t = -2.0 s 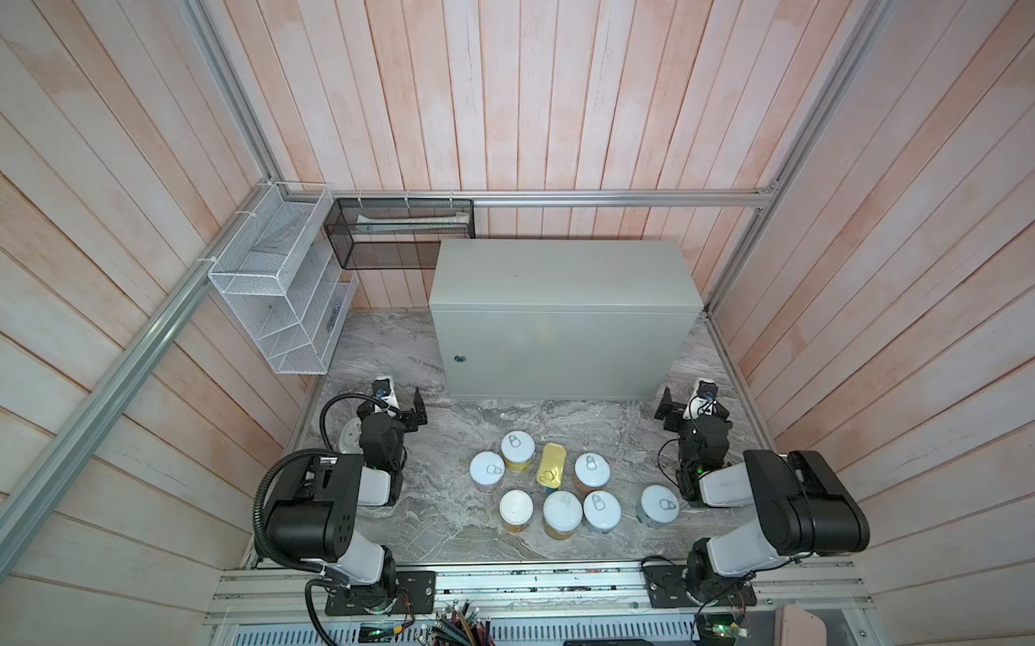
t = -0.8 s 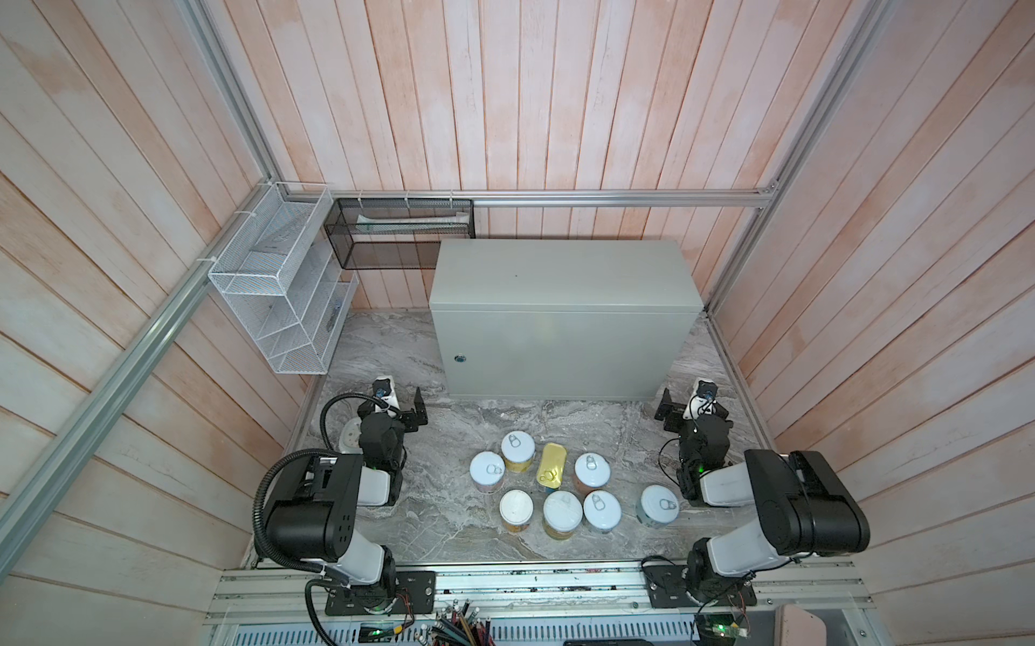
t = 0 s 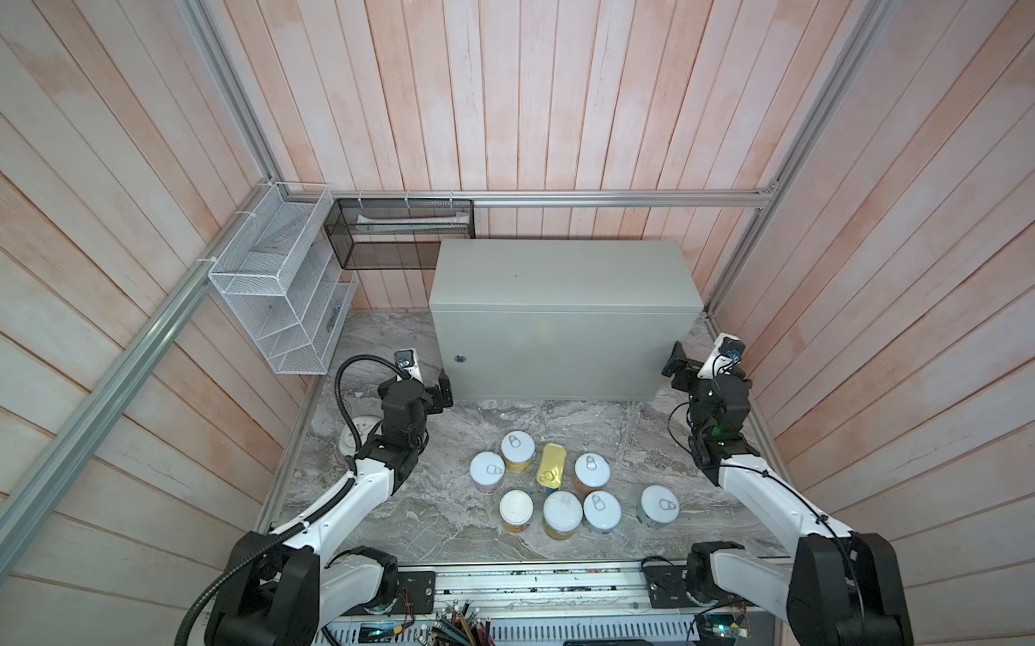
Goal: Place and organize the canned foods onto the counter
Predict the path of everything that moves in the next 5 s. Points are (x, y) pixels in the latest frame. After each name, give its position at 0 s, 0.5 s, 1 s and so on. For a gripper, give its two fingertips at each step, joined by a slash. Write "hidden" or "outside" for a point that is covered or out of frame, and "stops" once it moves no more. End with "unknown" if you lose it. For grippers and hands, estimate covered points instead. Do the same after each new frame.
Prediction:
pink labelled can: (487, 472) (487, 472) (487, 472) (487, 472) (487, 472) (487, 472) (487, 472) (487, 472) (487, 470) (489, 460) (495, 443)
robot's left gripper: (399, 376)/(441, 372) (417, 397)/(459, 393) (417, 404)/(458, 398) (418, 408)/(458, 401) (420, 411)/(460, 403) (446, 447)/(485, 443) (464, 467)/(503, 467) (468, 469)/(506, 471) (470, 463)/(500, 464) (473, 450)/(503, 451) (477, 434)/(508, 435)
robot's right gripper: (677, 345)/(720, 357) (611, 367)/(650, 366) (548, 413)/(584, 398) (522, 439)/(554, 419) (517, 448)/(548, 427) (516, 446)/(546, 426) (521, 442)/(553, 422) (524, 443)/(556, 423) (525, 442)/(558, 423) (527, 441)/(559, 420) (531, 436)/(562, 413)

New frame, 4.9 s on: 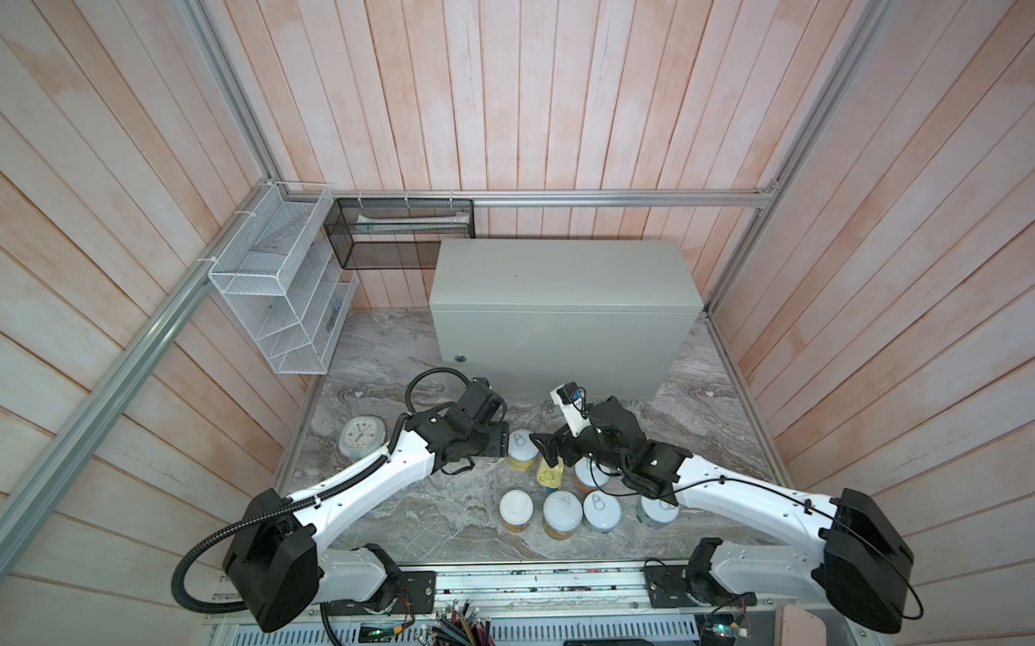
pink labelled can: (493, 446) (508, 426) (527, 410) (532, 413) (532, 417) (532, 417) (533, 417) (534, 417) (534, 414) (539, 405) (540, 404)
robot's left gripper: (476, 437)/(506, 439) (490, 408)/(521, 410) (509, 400)/(540, 403) (515, 405)/(545, 409) (514, 409)/(543, 411) (518, 409)/(546, 411) (520, 408)/(549, 410) (520, 410)/(548, 411) (519, 408)/(551, 409) (510, 412)/(546, 411) (495, 410)/(531, 407)
robot's right gripper: (531, 436)/(562, 413) (534, 431)/(564, 402) (533, 432)/(560, 398) (529, 431)/(556, 397) (523, 433)/(548, 397) (517, 430)/(542, 394) (516, 426)/(537, 395) (517, 428)/(535, 399) (518, 426)/(537, 399) (523, 419)/(543, 395) (524, 417)/(545, 394)

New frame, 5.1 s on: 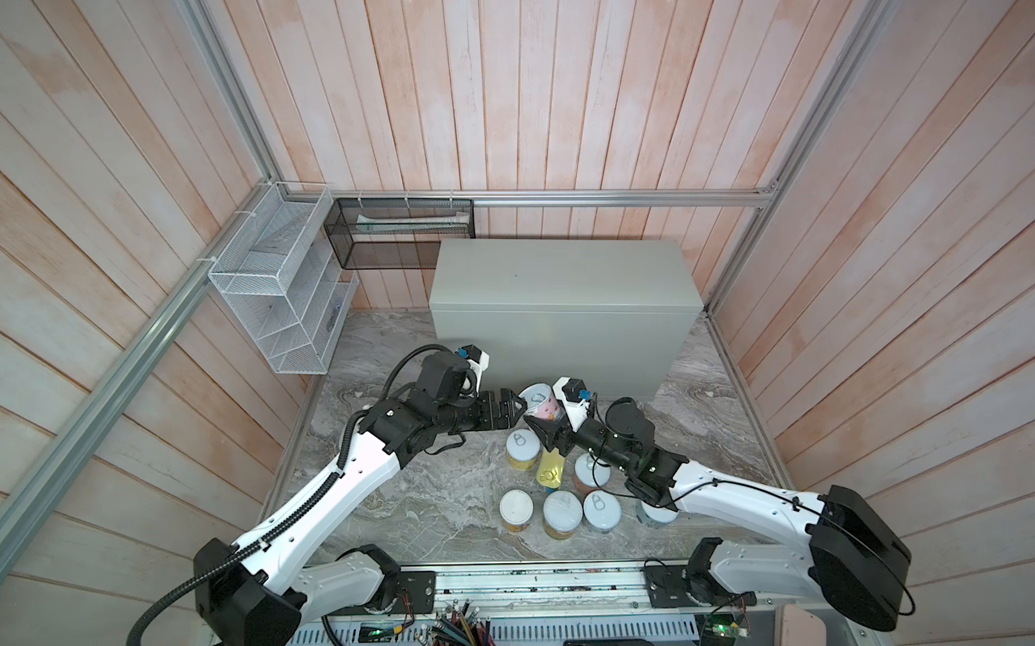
pink labelled can: (540, 404) (528, 366) (497, 306) (469, 250) (471, 237) (469, 251) stops
robot's left gripper: (490, 410)/(527, 407) (433, 424)/(471, 412) (418, 431)/(457, 417) (414, 429)/(454, 416) (412, 429)/(451, 415) (409, 432)/(448, 416) (408, 433)/(447, 417) (414, 435)/(453, 422) (454, 444)/(495, 440) (479, 452)/(522, 455) (484, 443)/(525, 444)
robot's right gripper: (525, 417)/(546, 394) (518, 392)/(540, 369) (475, 316)/(500, 290) (450, 259)/(475, 235) (453, 245)/(477, 225) (453, 245)/(482, 222) (456, 246)/(486, 222) (509, 273)/(544, 246) (578, 350)/(616, 326) (588, 400)/(622, 379) (582, 408)/(615, 387)

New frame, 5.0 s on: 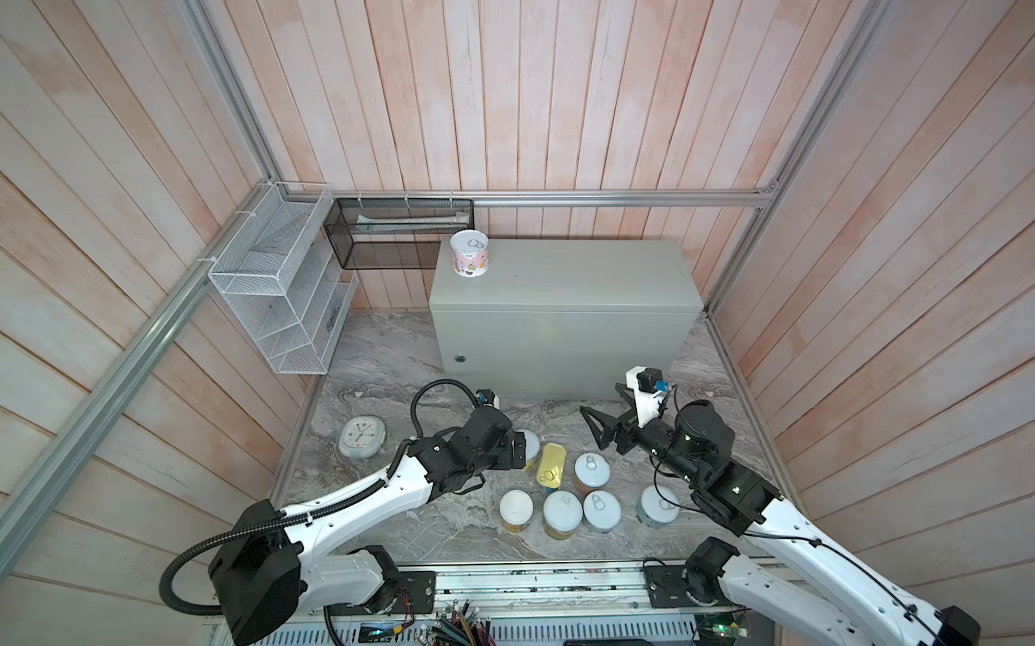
yellow labelled round can: (522, 451) (522, 451) (522, 451) (522, 451) (522, 451) (522, 451) (518, 451) (515, 451) (520, 432) (523, 420) (531, 414)
robot's left gripper: (484, 443)/(525, 444) (493, 444)/(533, 447) (494, 445)/(533, 448) (499, 448)/(537, 451) (500, 447)/(538, 451) (500, 443)/(535, 447) (500, 441)/(532, 445) (497, 440)/(527, 445) (504, 420)/(534, 425) (506, 407)/(536, 413) (516, 397)/(546, 405)
robot's right gripper: (582, 408)/(615, 387) (580, 404)/(614, 385) (578, 405)/(611, 385) (578, 403)/(612, 384) (579, 403)/(613, 386) (579, 403)/(613, 386) (579, 405)/(613, 389) (578, 409)/(612, 392) (573, 414)/(605, 398) (562, 414)/(591, 397) (538, 434)/(566, 409)

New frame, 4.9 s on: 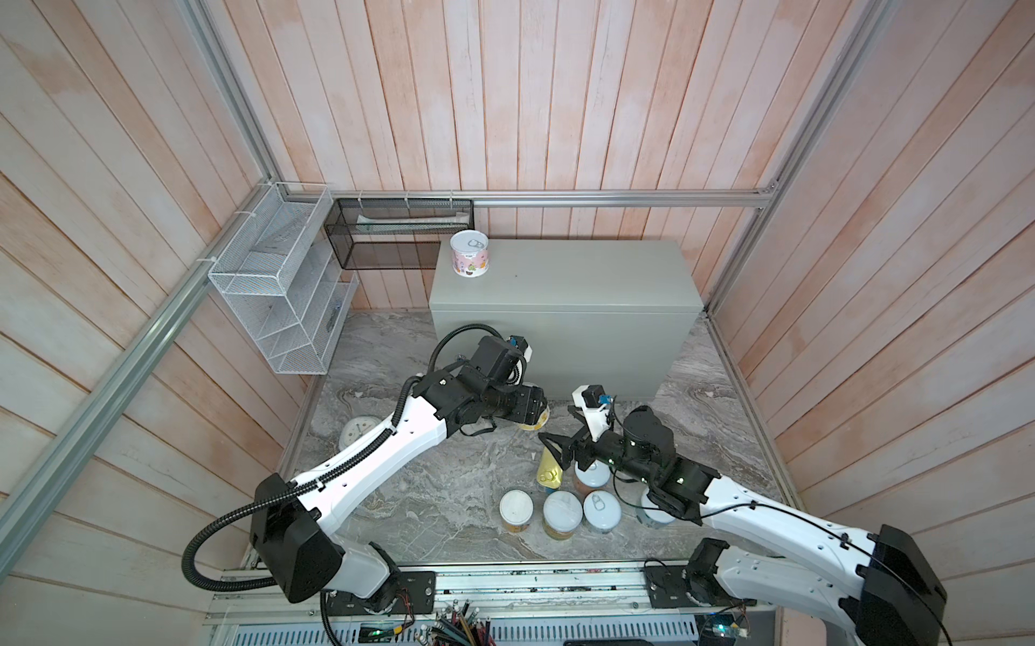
yellow labelled round can: (530, 413) (537, 418) (542, 421) (545, 422) (545, 422) (546, 420) (552, 415) (555, 413) (556, 413) (556, 407) (550, 394)
robot's left gripper: (514, 397)/(544, 405) (522, 406)/(552, 414) (525, 410)/(554, 418) (529, 412)/(557, 420) (530, 412)/(558, 420) (531, 410)/(559, 417) (527, 410)/(563, 418) (513, 411)/(551, 419) (479, 424)/(518, 427) (463, 422)/(503, 423) (455, 437)/(495, 438)
robot's right gripper: (540, 434)/(568, 409) (535, 427)/(564, 400) (530, 429)/(558, 401) (527, 431)/(554, 403) (527, 431)/(550, 405) (528, 430)/(548, 407) (536, 425)/(557, 406) (539, 423)/(561, 406) (543, 422)/(566, 406) (544, 415)/(568, 400) (536, 405)/(560, 391)

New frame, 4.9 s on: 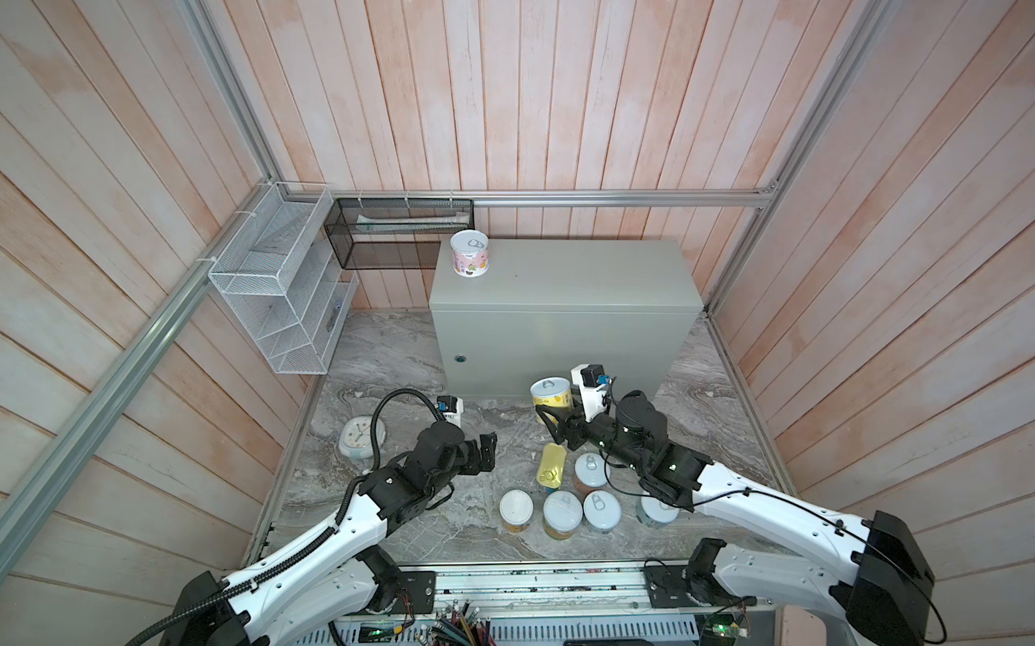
yellow labelled round can: (551, 399) (545, 376) (534, 346) (499, 313) (477, 275) (472, 263) stops
robot's left gripper: (455, 437)/(495, 438) (454, 438)/(493, 438) (445, 436)/(486, 435) (437, 436)/(478, 433) (436, 438)/(477, 436) (437, 440)/(478, 437) stops
robot's right gripper: (538, 407)/(561, 392) (529, 387)/(553, 370) (521, 358)/(542, 337) (483, 322)/(506, 297) (457, 290)/(481, 264) (455, 271)/(480, 248) (455, 283)/(478, 263) (451, 276)/(475, 258) (450, 272)/(477, 252) (467, 281)/(500, 260) (525, 313)/(563, 290)

